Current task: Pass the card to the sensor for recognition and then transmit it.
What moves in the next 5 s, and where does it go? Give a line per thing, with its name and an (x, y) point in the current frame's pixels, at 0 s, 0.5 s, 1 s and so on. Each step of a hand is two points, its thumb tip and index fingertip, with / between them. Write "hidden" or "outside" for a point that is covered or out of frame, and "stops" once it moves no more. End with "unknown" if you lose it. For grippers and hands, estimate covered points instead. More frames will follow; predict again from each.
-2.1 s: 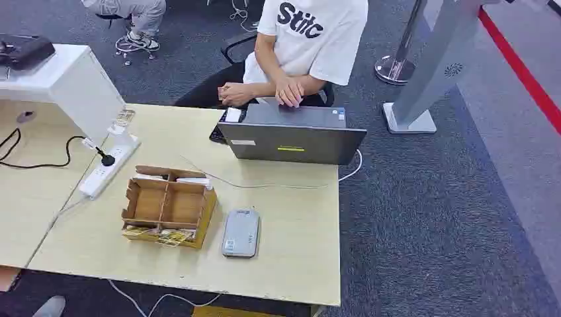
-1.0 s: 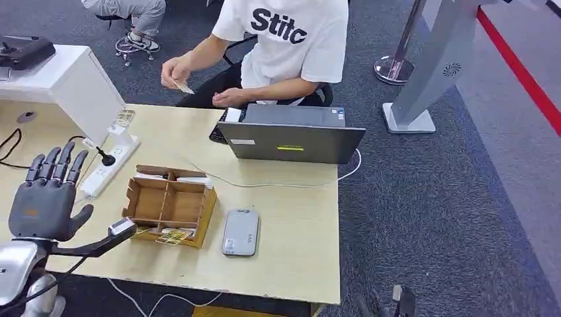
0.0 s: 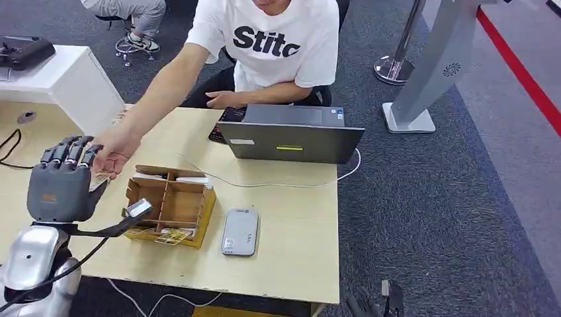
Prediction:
tan printed card: (95, 178) (111, 177) (169, 186) (224, 210) (243, 227) (244, 234) (227, 221) (193, 189) (140, 176) (167, 135) (194, 94)
left robot hand: (105, 182)/(99, 147) (120, 175)/(117, 163) (173, 185)/(175, 174) (228, 209)/(232, 199) (247, 225)/(251, 215) (247, 233)/(252, 223) (230, 220)/(235, 210) (197, 187)/(201, 177) (145, 173)/(145, 162) (157, 185)/(149, 154) (169, 196)/(154, 145)
right robot hand: (348, 297)/(363, 290) (347, 296)/(361, 287) (344, 295)/(358, 285) (342, 295)/(353, 283) (341, 295)/(349, 284) stops
human hand on the left: (96, 167)/(89, 165) (114, 146)/(107, 145) (150, 127)/(143, 129) (163, 125)/(155, 126) (164, 127)/(157, 127) (164, 127)/(156, 126) (163, 126)/(156, 128) (160, 124)/(156, 131) (140, 164)/(151, 173) (165, 128)/(171, 135) (189, 91)/(191, 98)

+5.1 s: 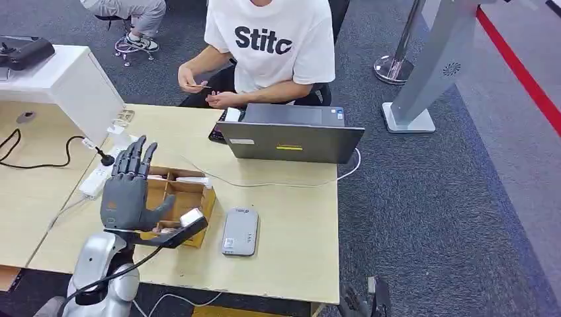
tan printed card: (200, 86) (204, 82) (208, 79) (211, 75) (212, 69) (212, 63) (213, 68) (213, 76) (215, 78) (214, 82) (212, 85)
yellow printed card: (174, 236) hidden hidden hidden hidden (174, 236) (174, 234) (173, 231) (174, 225) (141, 187) (124, 184)
left robot hand: (172, 198)/(155, 144) (180, 222)/(172, 168) (187, 246)/(188, 193) (191, 264)/(199, 212) (178, 260)/(184, 208) (164, 256)/(169, 205) (164, 245)/(168, 213) (168, 234)/(170, 224) (167, 229)/(166, 219) (128, 194)/(127, 186) (112, 191)/(112, 182)
human hand on the left: (194, 84)/(195, 90) (200, 80)/(198, 87) (206, 75)/(202, 85) (210, 71)/(204, 81) (210, 64)/(204, 73) (209, 58)/(204, 65) (209, 64)/(204, 71) (209, 73)/(204, 81) (211, 74)/(206, 81) (191, 91)/(190, 103) (146, 135)/(148, 152)
human hand on the right: (213, 92)/(207, 99) (214, 84)/(208, 93) (215, 76)/(208, 87) (216, 68)/(209, 81) (217, 62)/(210, 75) (219, 56)/(210, 69) (218, 62)/(210, 74) (216, 70)/(210, 82) (219, 71)/(213, 83) (219, 80)/(211, 88) (217, 84)/(211, 94)

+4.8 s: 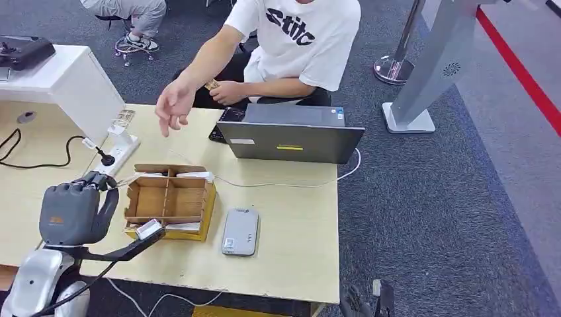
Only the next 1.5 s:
yellow printed card: (125, 182) (123, 187) (137, 140) (217, 17)
left robot hand: (114, 190)/(113, 182) (109, 192)/(110, 183) (107, 194)/(103, 177) outside
human hand on the left: (161, 112)/(166, 135) (124, 170)/(121, 178) (136, 135)/(126, 133) (210, 20)/(208, 12)

